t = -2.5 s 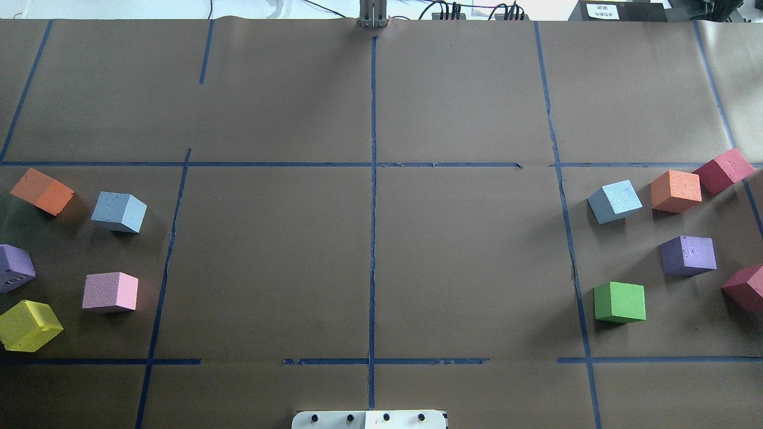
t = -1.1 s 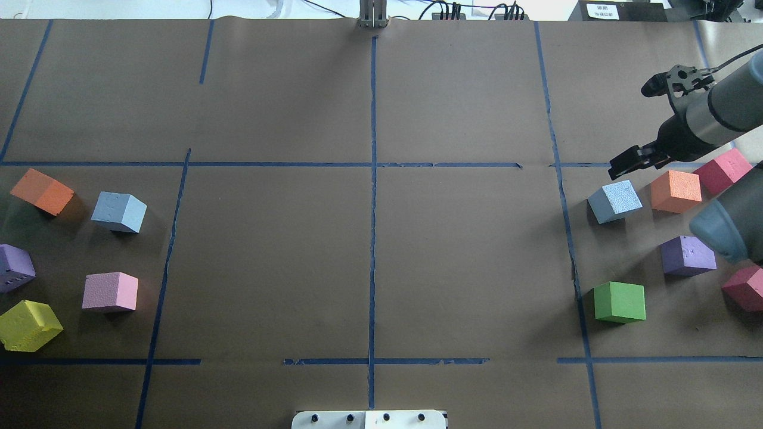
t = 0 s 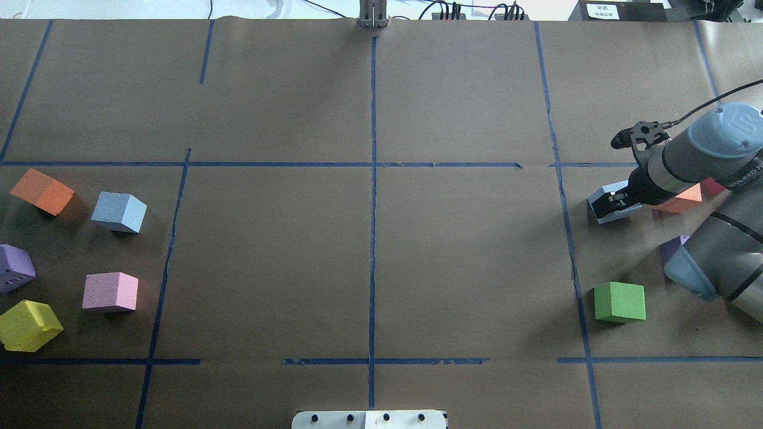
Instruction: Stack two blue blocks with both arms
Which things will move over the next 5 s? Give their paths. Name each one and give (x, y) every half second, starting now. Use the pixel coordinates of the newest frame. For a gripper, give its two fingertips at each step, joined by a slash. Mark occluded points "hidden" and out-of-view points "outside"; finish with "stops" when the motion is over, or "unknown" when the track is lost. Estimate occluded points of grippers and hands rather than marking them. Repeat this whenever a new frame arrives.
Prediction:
light blue block: (615, 201) (563, 185) (449, 184) (383, 198) (370, 203) stops
robot's left gripper: outside outside outside outside outside outside outside outside outside outside (58, 195)/(101, 198)
robot's right gripper: (595, 214)/(630, 204) (570, 202)/(594, 196) (437, 188)/(464, 188) (359, 205)/(386, 205) (352, 212)/(383, 212) (346, 190)/(390, 190) (455, 120)/(503, 114) (690, 133)/(733, 116) outside outside outside

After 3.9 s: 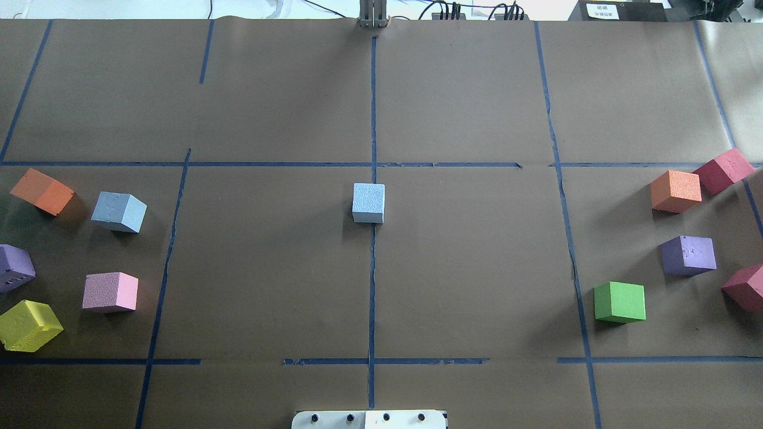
light blue block: (119, 212) (119, 212) (119, 212) (119, 212) (119, 212) (119, 212) (119, 212) (122, 212) (186, 189) (304, 190) (350, 196)
robot's left gripper: outside outside (32, 188)/(76, 192) (97, 202)/(140, 206) (100, 205)/(143, 209) (97, 207)/(139, 212) (101, 205)/(143, 210) (115, 208)/(141, 211) (178, 183)/(206, 186) (293, 181)/(323, 183) (339, 191)/(368, 192)

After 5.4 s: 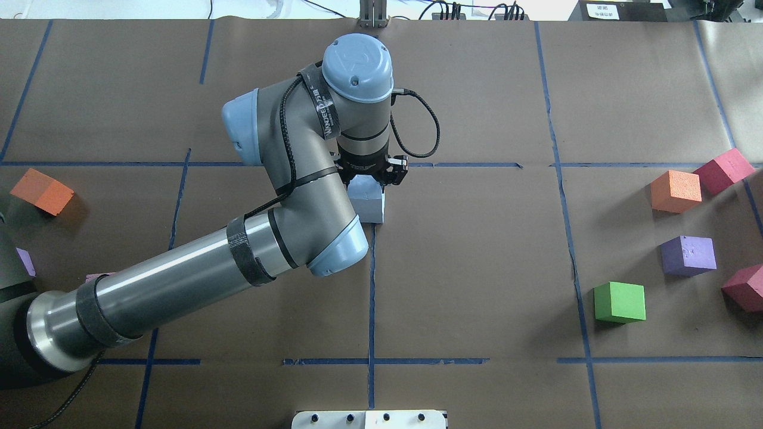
robot's left gripper: (352, 187)/(381, 189) (354, 187)/(382, 189) (350, 185)/(385, 187) (336, 160)/(385, 162) (192, 132)/(240, 145) outside/(2, 134) outside outside outside outside outside

